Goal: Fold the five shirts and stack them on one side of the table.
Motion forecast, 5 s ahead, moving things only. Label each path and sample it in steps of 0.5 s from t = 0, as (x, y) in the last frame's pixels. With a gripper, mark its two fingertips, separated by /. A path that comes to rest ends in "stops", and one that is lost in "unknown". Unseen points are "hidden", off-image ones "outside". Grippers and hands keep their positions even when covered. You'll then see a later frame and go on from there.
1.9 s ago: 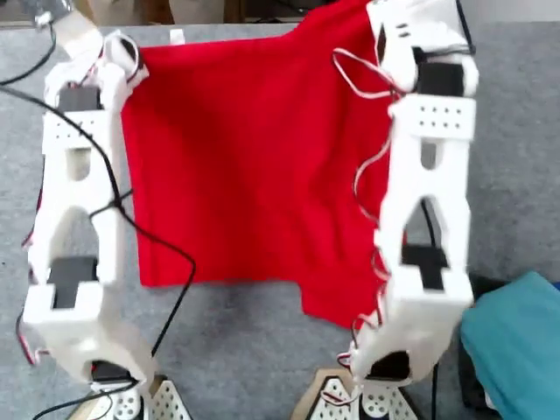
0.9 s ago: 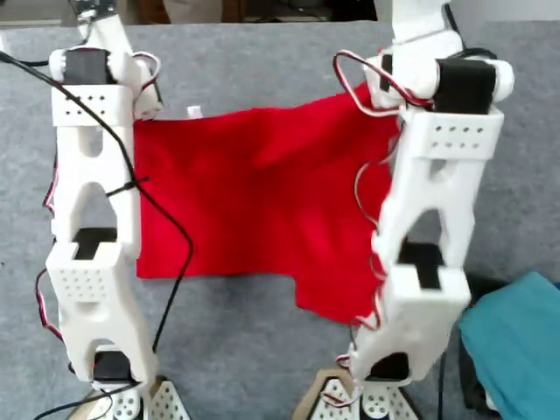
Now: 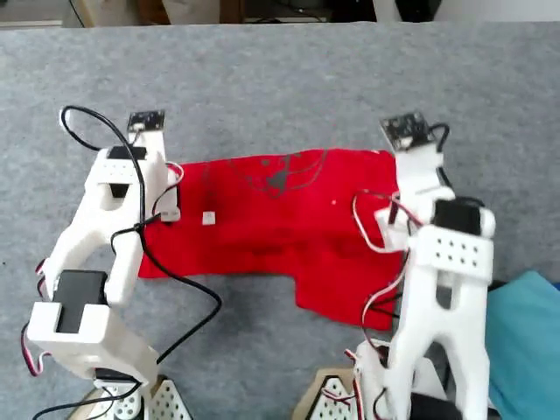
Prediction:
left gripper: (165, 224)/(160, 225) (161, 238)/(156, 239) (168, 231)/(143, 234) (166, 203)/(151, 206) (160, 176)/(153, 178) (153, 170)/(147, 171) (153, 193)/(147, 195) (153, 217)/(147, 219) (152, 227)/(146, 228) stops
right gripper: (388, 246)/(393, 246) (382, 290)/(388, 290) (390, 273)/(405, 274) (380, 219)/(390, 220) (379, 178)/(385, 177) (378, 174)/(383, 173) (359, 200)/(364, 199) (340, 227)/(345, 224) (330, 263)/(336, 261) (333, 282)/(339, 279) (341, 281)/(347, 278)

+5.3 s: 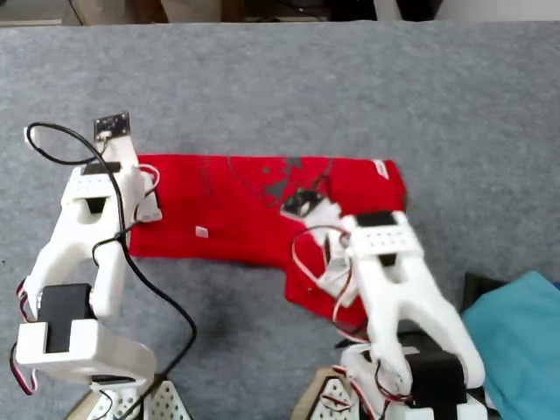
left gripper: (147, 221)/(141, 223) (143, 216)/(136, 218) (121, 200)/(115, 203) (157, 213)/(151, 215) (161, 219)/(155, 221) (158, 244)/(151, 245) (149, 267)/(142, 268) (160, 252)/(154, 253) (160, 258)/(151, 260) (155, 270)/(143, 274) (170, 232)/(156, 236)
right gripper: (339, 297)/(345, 294) (343, 303)/(349, 301) (325, 270)/(331, 267) (310, 285)/(317, 283) (307, 216)/(313, 214) (297, 176)/(303, 173) stops

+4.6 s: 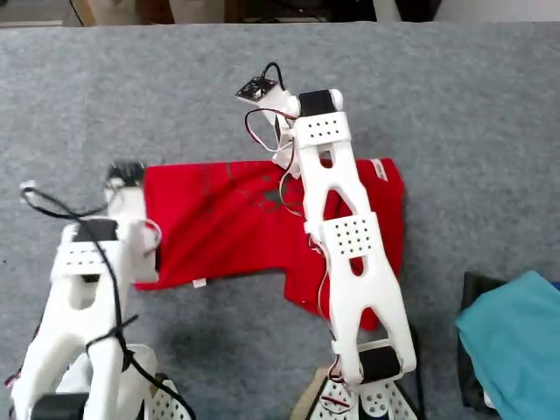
red T-shirt: (278, 228) (278, 228) (274, 223) (270, 219) stops
left gripper: (154, 273)/(142, 276) (174, 222)/(159, 226) (166, 189)/(155, 192) (157, 157)/(150, 158) (153, 144)/(146, 146) (140, 168)/(127, 175) (130, 195)/(114, 205) (131, 224)/(123, 230) (128, 221)/(120, 228) stops
right gripper: (293, 173)/(299, 171) (297, 171)/(303, 169) (325, 171)/(332, 168) (354, 170)/(361, 167) (369, 164)/(375, 161) (355, 226)/(362, 223) (340, 285)/(348, 280) (320, 321)/(333, 311) (314, 326)/(329, 317) (316, 324)/(324, 317) (315, 316)/(319, 312)

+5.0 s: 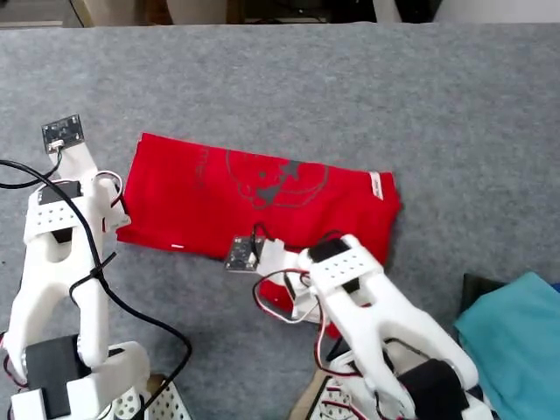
red T-shirt: (269, 221) (263, 211) (258, 204) (256, 202) (256, 202) (256, 202) (256, 202) (256, 202) (256, 202) (256, 201) (237, 199)
left gripper: (126, 222)/(118, 228) (127, 224)/(119, 230) (128, 225)/(120, 231) (128, 214)/(118, 223) (136, 192)/(120, 202) (148, 179)/(127, 184) (144, 185)/(124, 187) (143, 186)/(122, 188) (145, 197)/(120, 193) (143, 199)/(132, 197) (120, 199)/(113, 199)
right gripper: (315, 316)/(319, 312) (318, 255)/(322, 252) (321, 207)/(327, 204) (338, 189)/(345, 185) (368, 190)/(375, 187) (388, 190)/(395, 189) stops

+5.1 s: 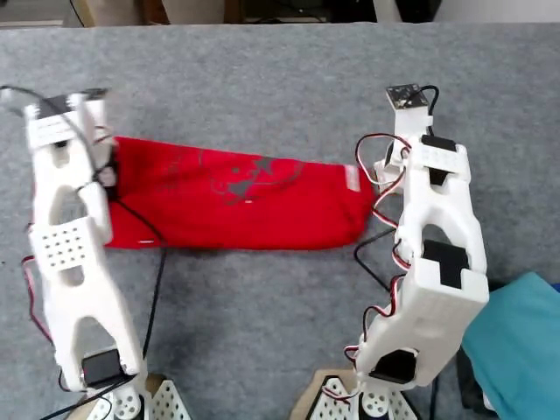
red T-shirt: (232, 199) (214, 198) (248, 198) (270, 198) stops
left gripper: (115, 199)/(108, 199) (126, 193)/(119, 194) (236, 192)/(230, 189) (299, 202)/(293, 199) (270, 177)/(264, 174) (267, 175)/(261, 172) (261, 163)/(254, 162) (254, 151)/(247, 151) (259, 165)/(252, 165) (276, 197)/(269, 196) (284, 199)/(277, 197)
right gripper: (388, 194)/(396, 193) (402, 194)/(409, 194) (411, 194)/(418, 195) (412, 194)/(419, 195) (412, 194)/(419, 195) (412, 194)/(419, 195) (408, 191)/(415, 191) (405, 188)/(412, 188) (395, 169)/(402, 169) (394, 148)/(401, 148) (420, 158)/(427, 159)

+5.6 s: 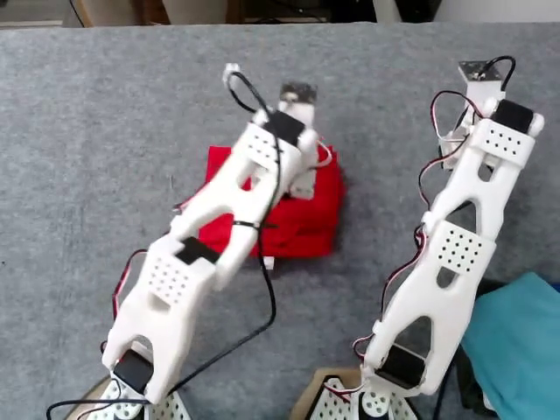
left gripper: (293, 200)/(286, 199) (320, 232)/(313, 228) (295, 218)/(288, 215) (207, 142)/(199, 143) (217, 167)/(210, 167) (226, 157)/(215, 156) (242, 180)/(216, 175) (241, 189)/(214, 183) (239, 194)/(215, 188) (237, 193)/(220, 189) (235, 192)/(224, 190)
right gripper: (452, 170)/(458, 171) (451, 171)/(458, 172) (437, 166)/(444, 167) (370, 150)/(377, 149) (330, 164)/(337, 162) (338, 156)/(348, 153) (319, 182)/(337, 181) (314, 192)/(332, 189) (313, 197)/(329, 194) (315, 196)/(327, 193) (318, 194)/(326, 192)

